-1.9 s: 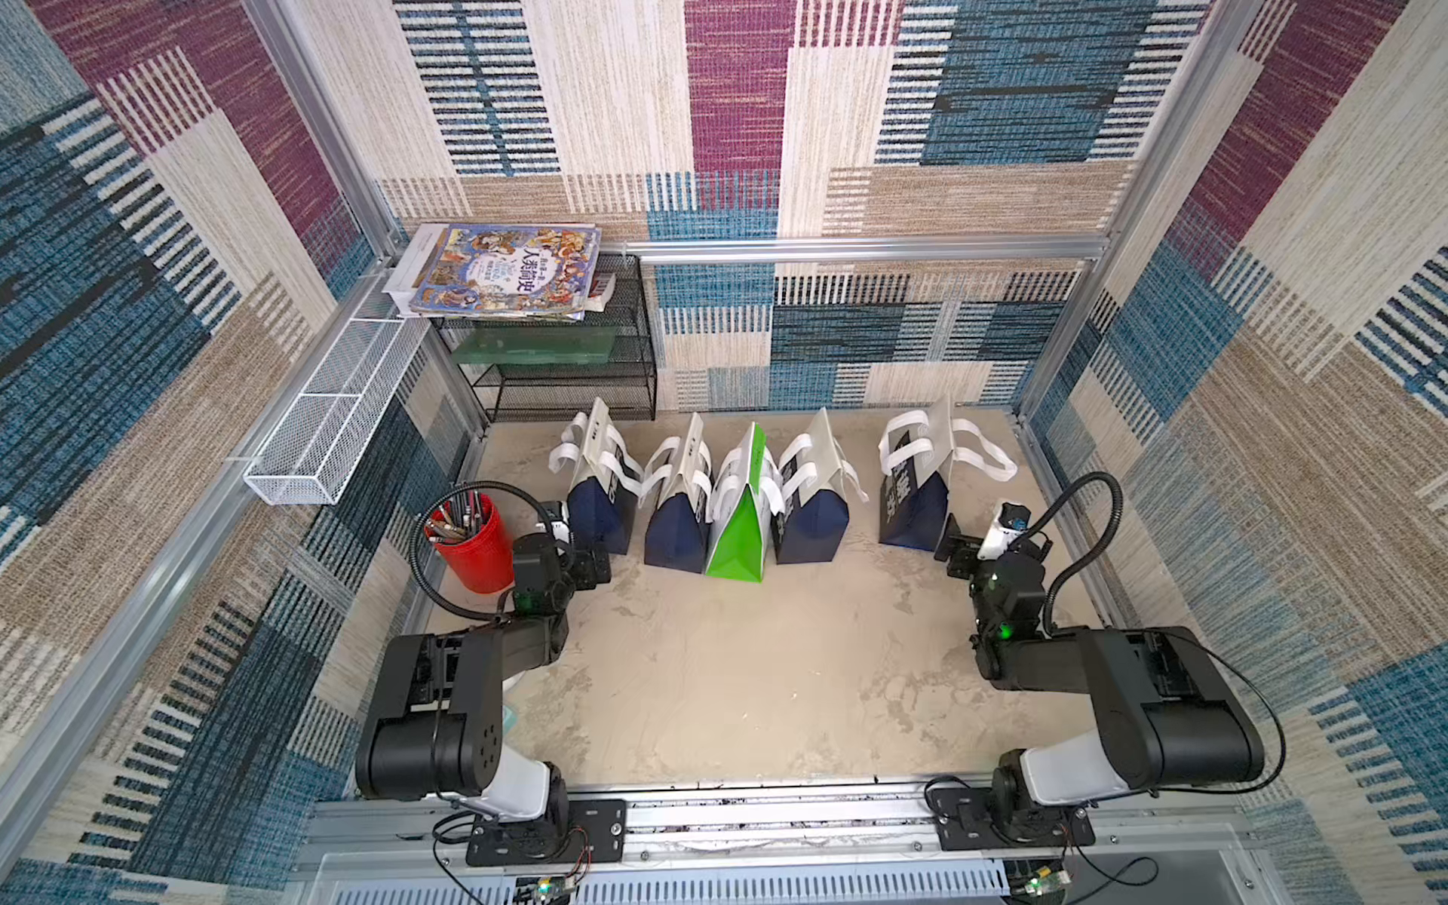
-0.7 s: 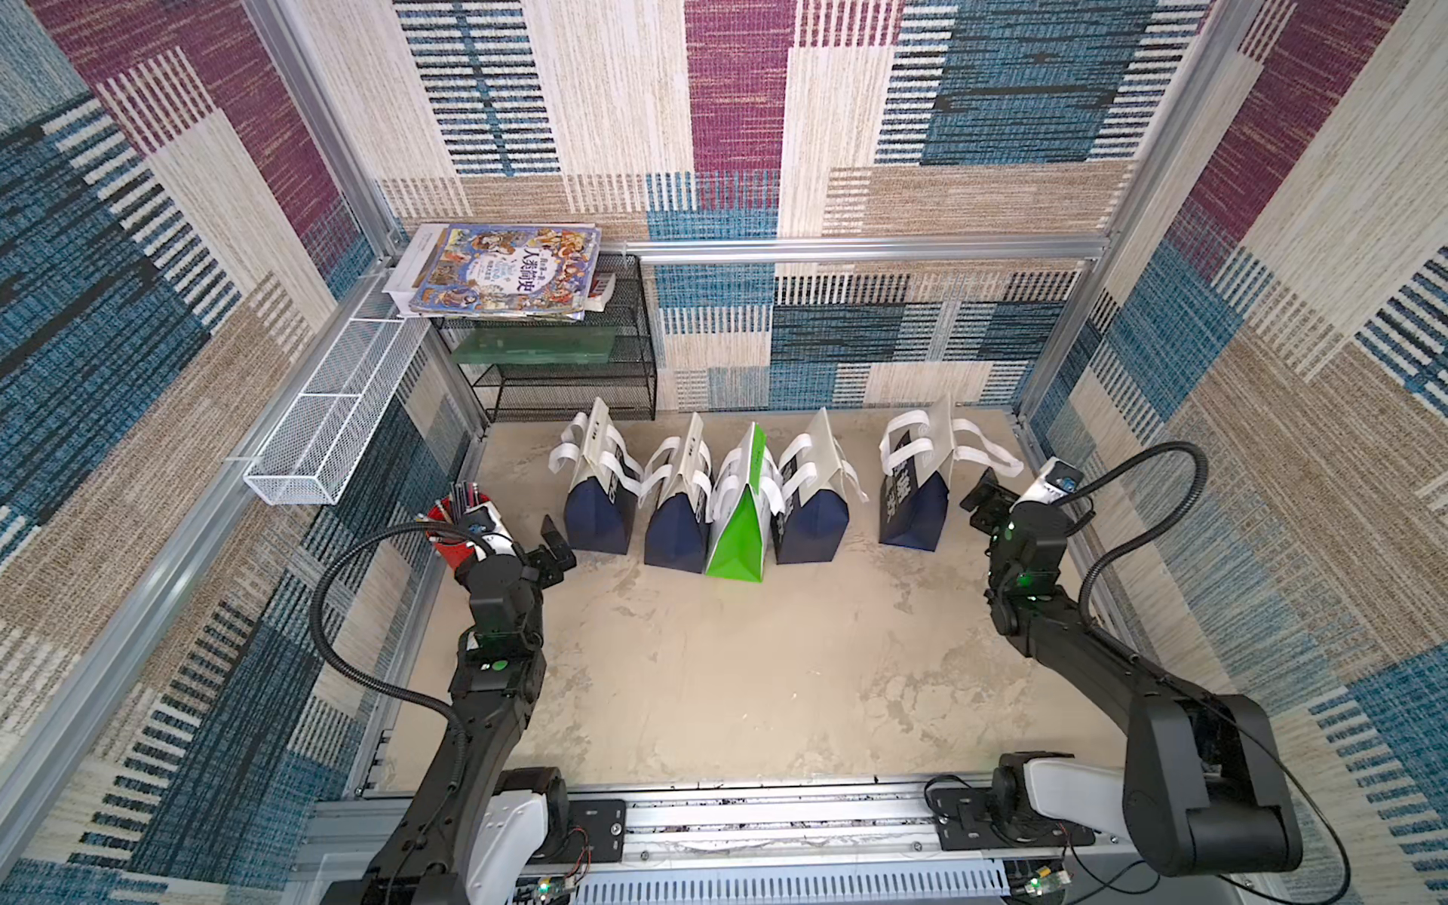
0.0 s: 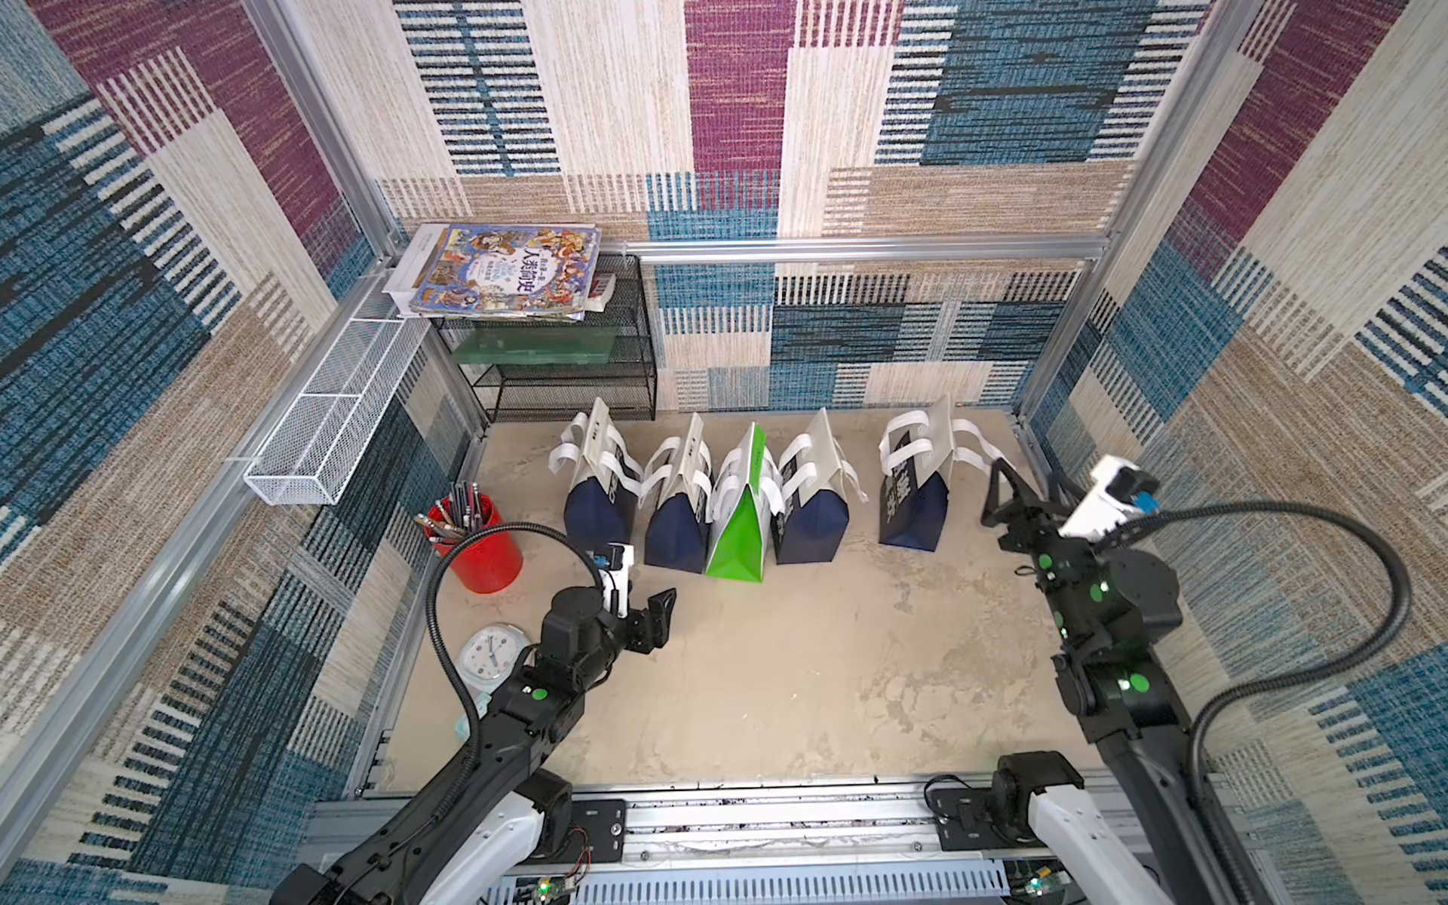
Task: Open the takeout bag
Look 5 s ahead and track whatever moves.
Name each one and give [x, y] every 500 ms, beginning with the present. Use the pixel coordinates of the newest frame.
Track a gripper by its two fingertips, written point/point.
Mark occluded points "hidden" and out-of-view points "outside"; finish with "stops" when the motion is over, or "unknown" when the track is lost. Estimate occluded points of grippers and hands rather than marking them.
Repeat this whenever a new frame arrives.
robot's left gripper: [631, 584]/[673, 591] [588, 531]/[631, 526] [594, 503]/[622, 498] [595, 488]/[617, 482] [597, 481]/[606, 479] stops
robot's right gripper: [993, 461]/[1046, 472] [722, 425]/[769, 386] [691, 415]/[736, 372] [687, 419]/[731, 377] [679, 427]/[721, 384] [635, 465]/[670, 417] [586, 456]/[618, 403] [560, 470]/[588, 417] [568, 458]/[595, 412] [572, 457]/[598, 414] [566, 446]/[591, 411]

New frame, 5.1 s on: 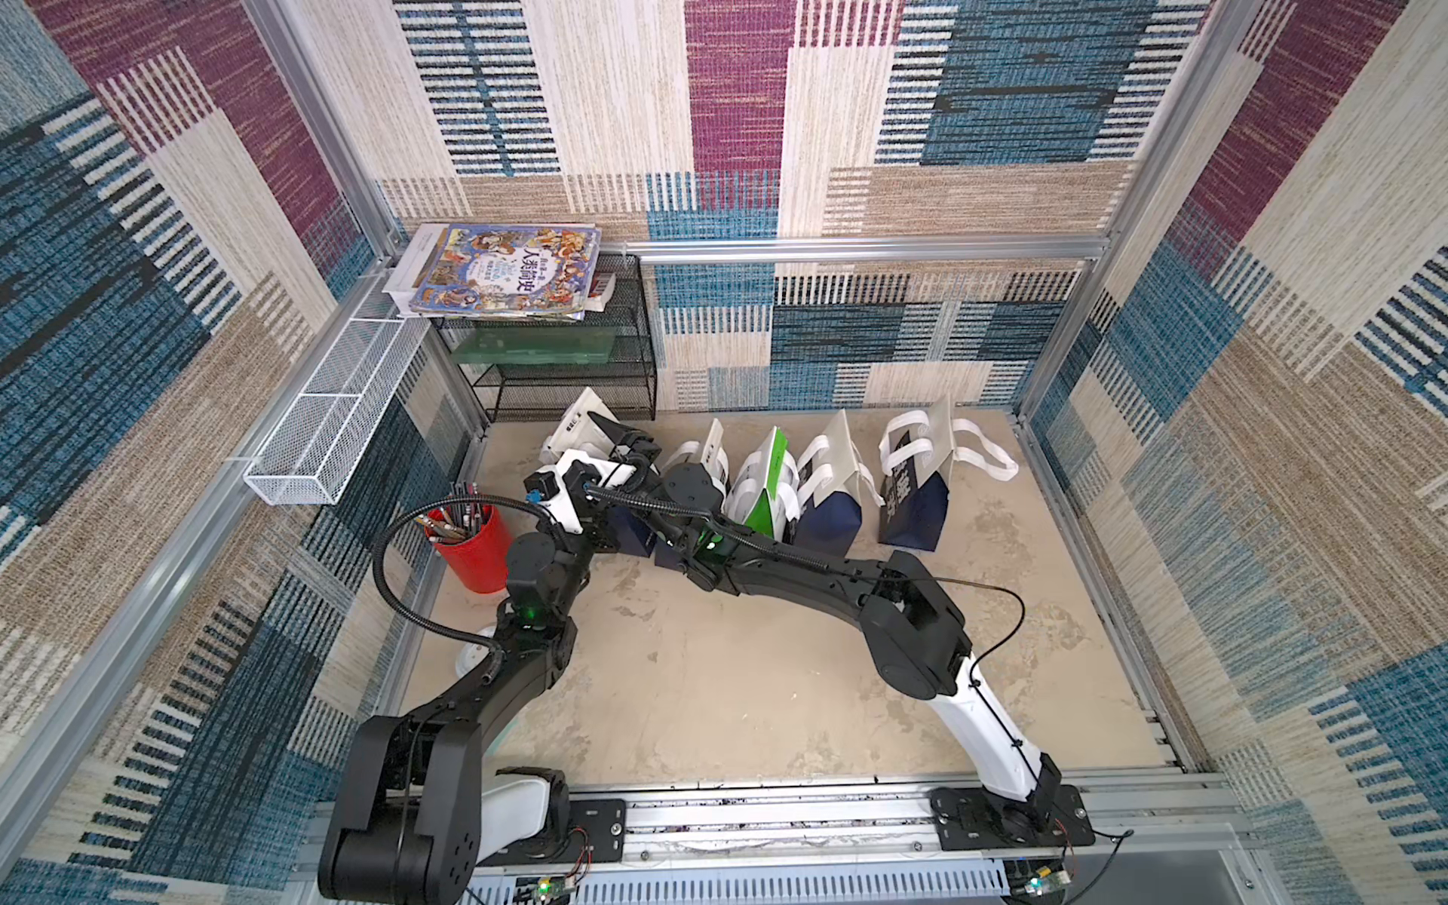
robot's right gripper: [565, 448]/[589, 413] [562, 437]/[571, 423] [578, 417]/[578, 416] [596, 424]/[617, 387] [592, 445]/[613, 406] [590, 460]/[609, 422] [578, 456]/[597, 419] [570, 439]/[587, 409] [569, 437]/[578, 416] [574, 431]/[574, 429] [589, 420]/[590, 418]

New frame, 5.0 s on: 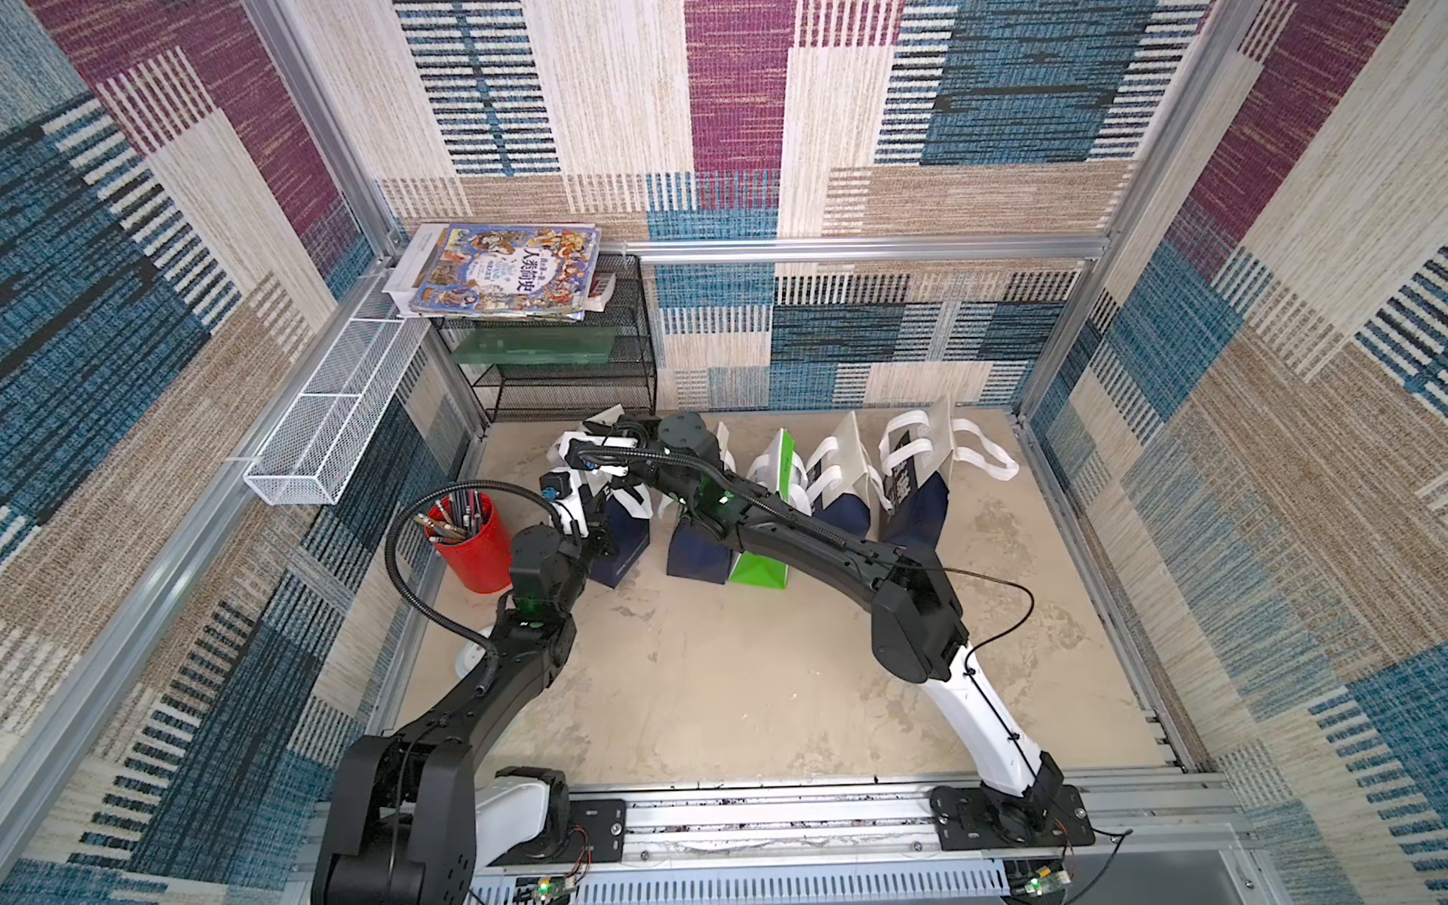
navy and white takeout bag: [604, 498] [597, 491] [595, 493] [597, 500] [597, 500] [597, 500] [597, 499] [596, 495] [595, 492] [580, 488] [576, 486]
robot's right gripper: [588, 421]/[589, 419] [598, 431]/[598, 429] [599, 439]/[599, 437] [594, 445]/[604, 417] [585, 447]/[595, 422] [590, 433]/[591, 431] [598, 428]/[598, 426] [605, 426]/[605, 425] [609, 432]/[608, 431] [603, 411]/[603, 409] [595, 426]/[616, 361]

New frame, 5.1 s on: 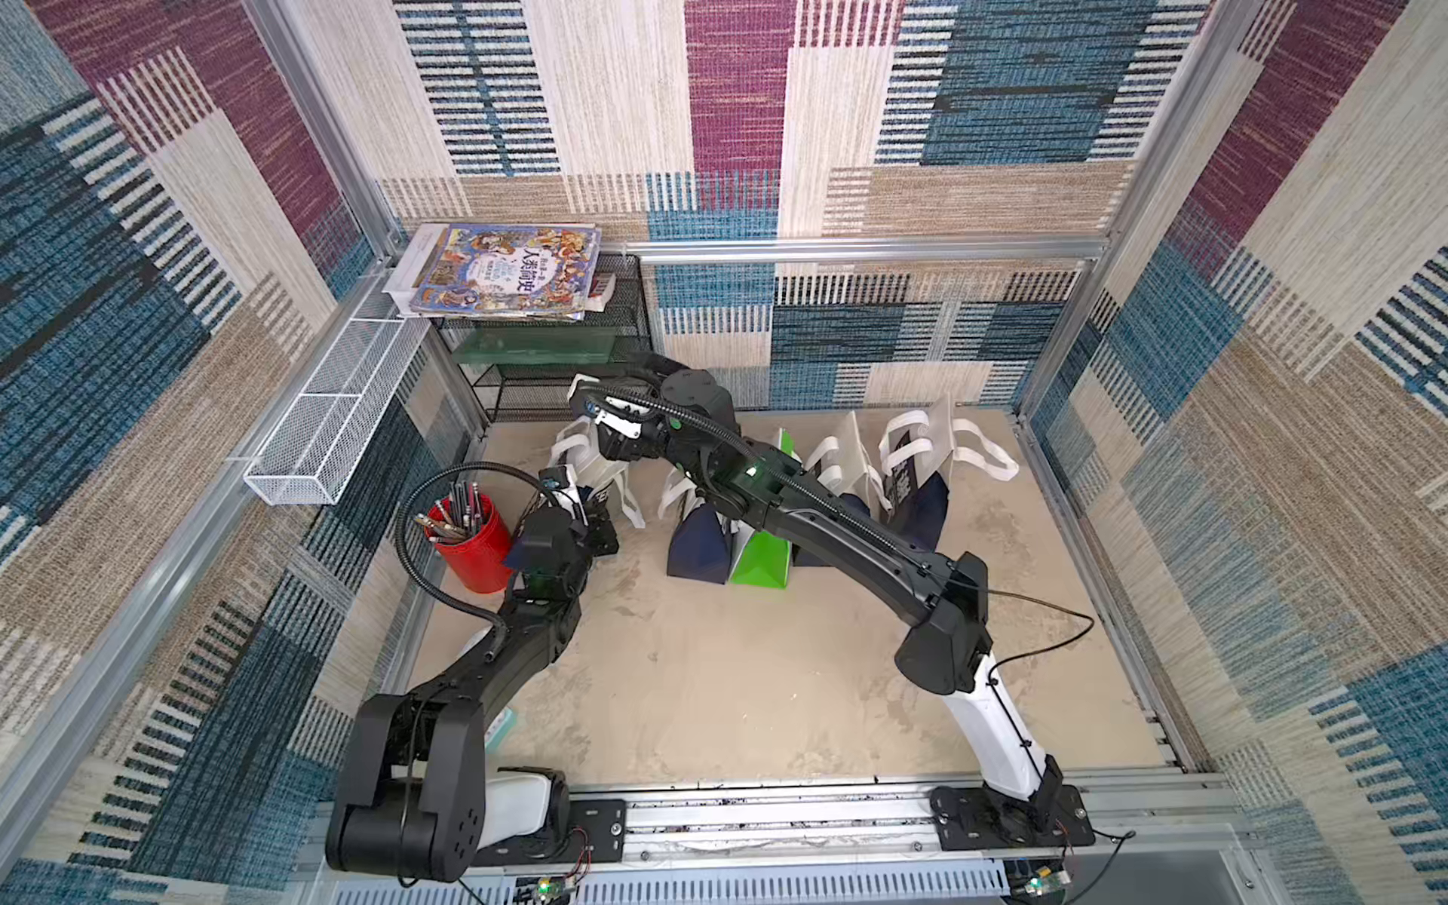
robot's left gripper: [594, 501]/[595, 501] [589, 476]/[589, 476] [595, 473]/[596, 473] [577, 506]/[600, 501] [586, 545]/[610, 542] [683, 544]/[704, 553] [712, 520]/[732, 527] [718, 502]/[731, 503] [716, 503]/[722, 503] [710, 495]/[710, 495] [704, 494]/[705, 494]
robot's right gripper: [601, 412]/[631, 350] [688, 394]/[744, 350] [745, 440]/[806, 400] [769, 435]/[832, 402] [761, 432]/[824, 400] [766, 429]/[828, 394] [776, 428]/[839, 390] [778, 434]/[839, 394] [754, 441]/[809, 398] [726, 467]/[771, 417] [692, 475]/[729, 422]

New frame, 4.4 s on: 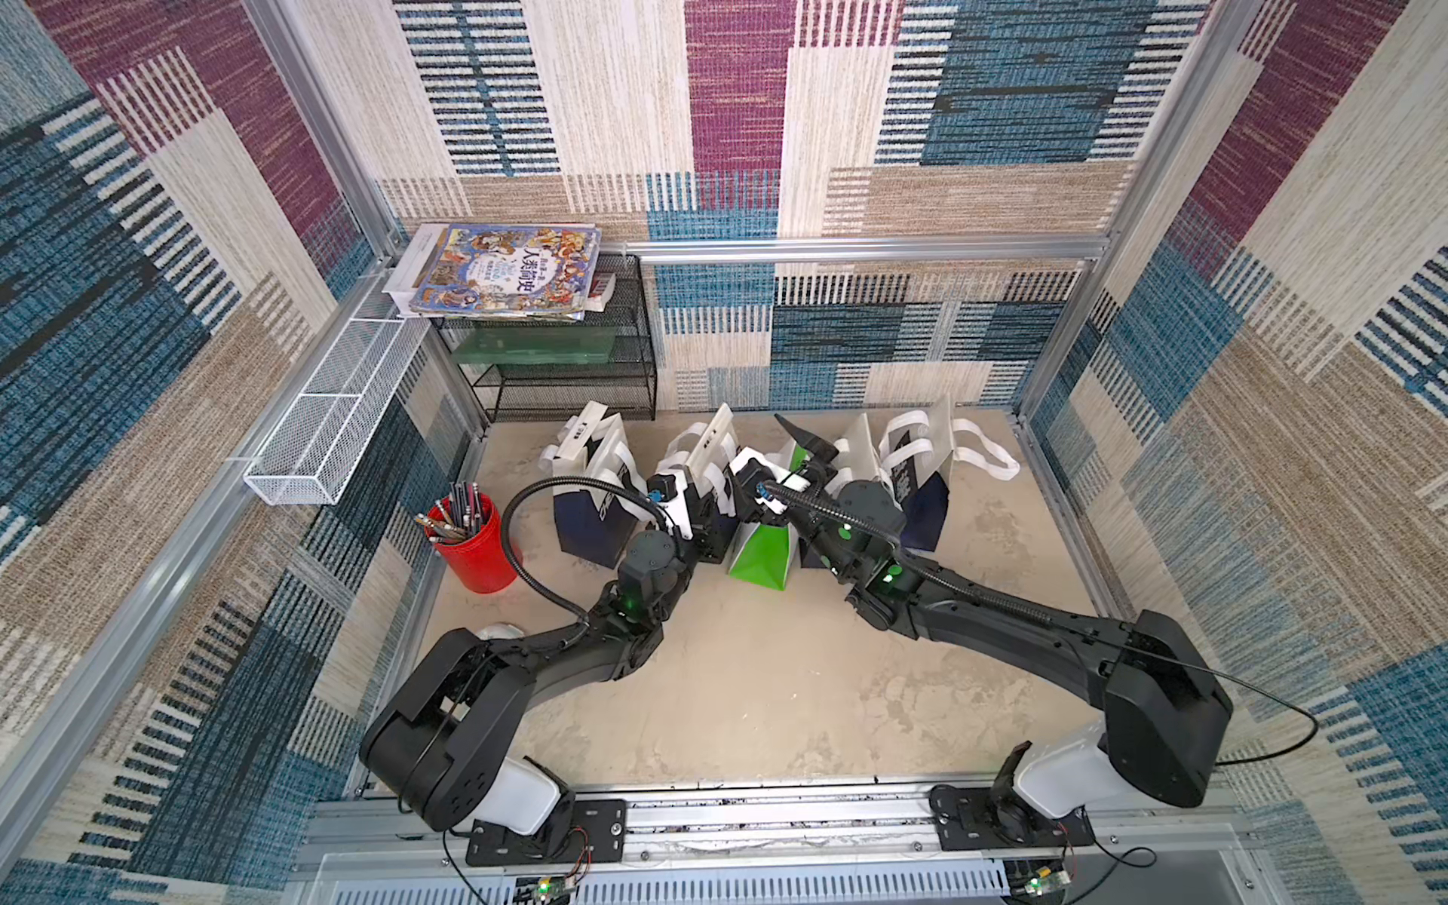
robot's left gripper: [710, 495]/[711, 495] [706, 494]/[706, 494] [699, 498]/[700, 498] [697, 501]/[698, 501] [695, 506]/[695, 506] [694, 508]/[694, 509] [702, 509]/[703, 509] [689, 524]/[708, 526] [684, 517]/[705, 521] [677, 504]/[690, 505] [682, 494]/[683, 494]
robot's right gripper: [731, 466]/[777, 417] [693, 476]/[730, 424] [681, 472]/[719, 419] [678, 474]/[701, 437] [679, 450]/[680, 448] [697, 437]/[698, 436] [698, 472]/[727, 432] [711, 473]/[742, 433] [699, 478]/[729, 439] [692, 465]/[724, 427] [681, 457]/[716, 416]

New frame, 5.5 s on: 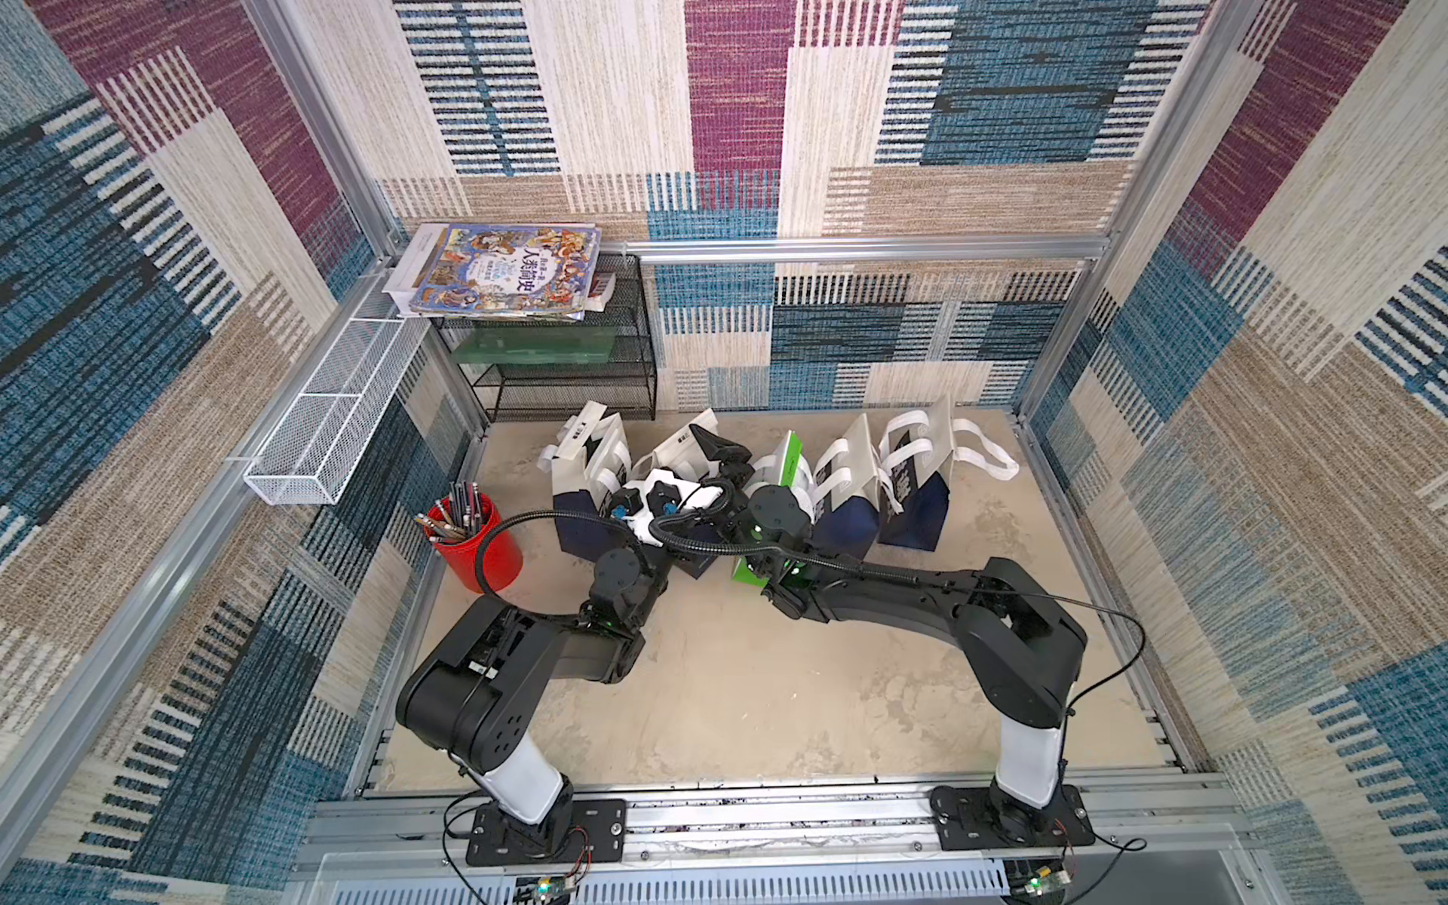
robot's right gripper: [665, 466]/[693, 425] [656, 461]/[682, 422] [652, 451]/[670, 423] [653, 435]/[654, 433] [664, 438]/[664, 436] [662, 443]/[661, 441] [672, 454]/[671, 452] [675, 471]/[683, 444] [675, 441]/[689, 416] [682, 423]/[692, 409] [683, 409]/[684, 407]

